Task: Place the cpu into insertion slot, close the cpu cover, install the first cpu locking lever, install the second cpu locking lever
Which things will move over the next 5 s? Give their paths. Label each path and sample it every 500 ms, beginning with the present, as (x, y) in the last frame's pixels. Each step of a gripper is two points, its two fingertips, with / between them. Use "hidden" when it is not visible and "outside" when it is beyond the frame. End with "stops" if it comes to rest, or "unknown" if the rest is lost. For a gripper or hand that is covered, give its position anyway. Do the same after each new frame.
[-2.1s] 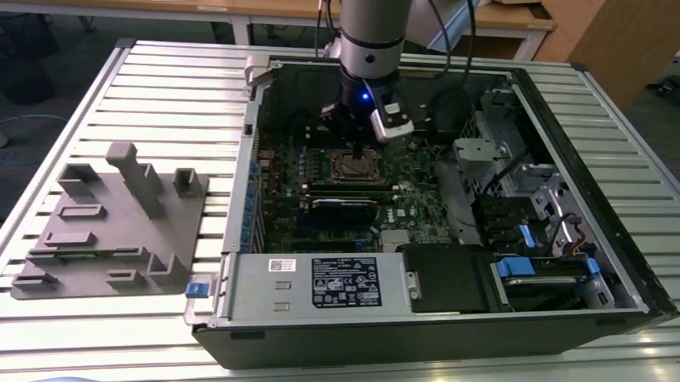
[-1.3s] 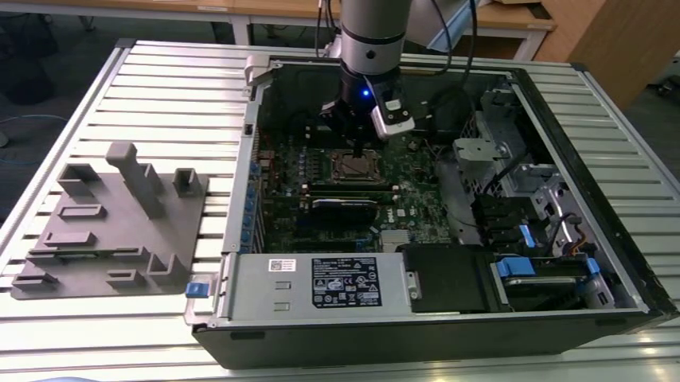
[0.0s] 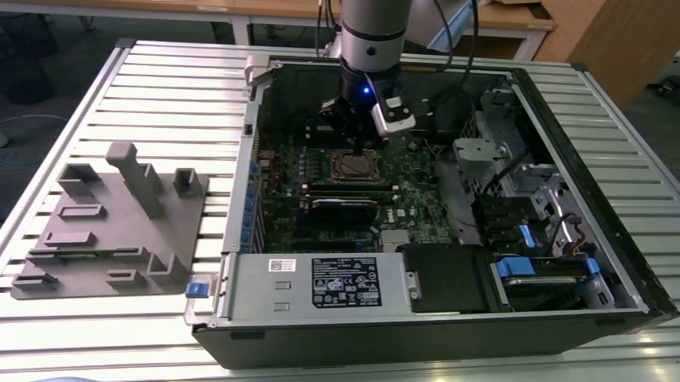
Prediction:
metal cpu locking lever: (339, 144) (339, 144) (339, 144) (339, 144) (339, 144) (339, 145) (338, 147) (337, 150) (337, 152) (336, 154) (334, 158)
gripper: (358, 156)/(358, 156) (359, 152)/(359, 152) (359, 152)/(359, 152) (360, 155)/(359, 155) (360, 160)/(360, 160) (361, 164)/(360, 164) (361, 167)/(361, 167) (356, 167)/(356, 167) (353, 169)/(353, 169) (349, 172)/(348, 172) (345, 176)/(344, 176)

